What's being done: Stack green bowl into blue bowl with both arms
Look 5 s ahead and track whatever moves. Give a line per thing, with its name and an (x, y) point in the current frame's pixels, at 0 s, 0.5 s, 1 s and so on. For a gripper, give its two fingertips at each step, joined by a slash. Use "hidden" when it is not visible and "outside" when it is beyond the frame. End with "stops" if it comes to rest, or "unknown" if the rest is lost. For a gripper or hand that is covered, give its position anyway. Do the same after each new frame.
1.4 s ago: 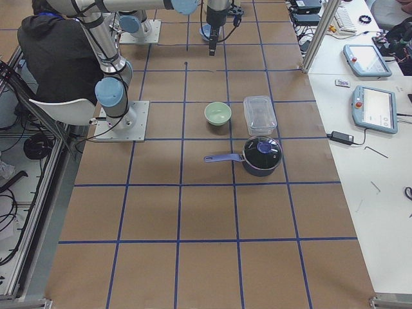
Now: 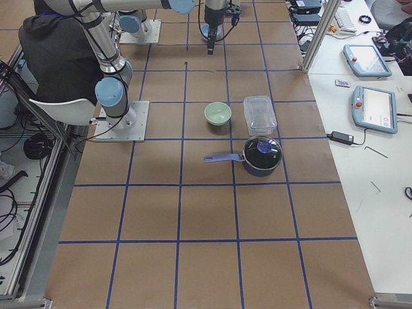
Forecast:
blue bowl: (210, 33) (210, 33) (210, 33) (210, 33) (210, 33) (210, 33) (210, 33) (209, 34) (214, 41) (219, 50) (224, 58)
left gripper: outside outside outside outside outside outside (210, 30)/(210, 27) (210, 31)/(210, 29) (213, 37)/(213, 36) (218, 46)/(218, 44) (223, 53)/(223, 51)
right gripper: (210, 55)/(210, 52) (209, 56)/(209, 52) (209, 56)/(209, 53) (209, 59)/(209, 56) (215, 79)/(215, 75) (221, 98)/(221, 94) (225, 115)/(226, 110) (224, 126)/(225, 121) (222, 129)/(223, 124) stops

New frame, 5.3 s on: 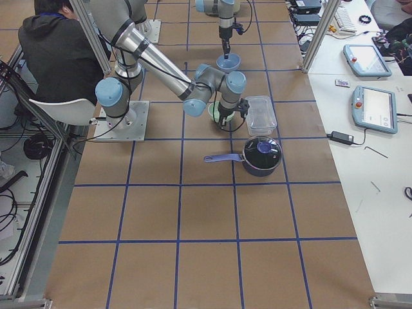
green bowl: (221, 112) (226, 100) (231, 88) (235, 73) (234, 65) (233, 61) (232, 63) stops
left gripper: (227, 59)/(227, 56) (228, 49)/(228, 46) (229, 40)/(229, 37) (227, 26)/(226, 23) outside outside outside outside outside outside outside
right gripper: (221, 127)/(221, 124) (227, 115)/(227, 112) (232, 103)/(233, 100) (234, 87)/(234, 85) (232, 76)/(232, 74) (230, 69)/(230, 67) (230, 71)/(230, 69) (229, 72)/(230, 70) (236, 71)/(236, 68) (240, 67)/(240, 64) (235, 62)/(236, 59)

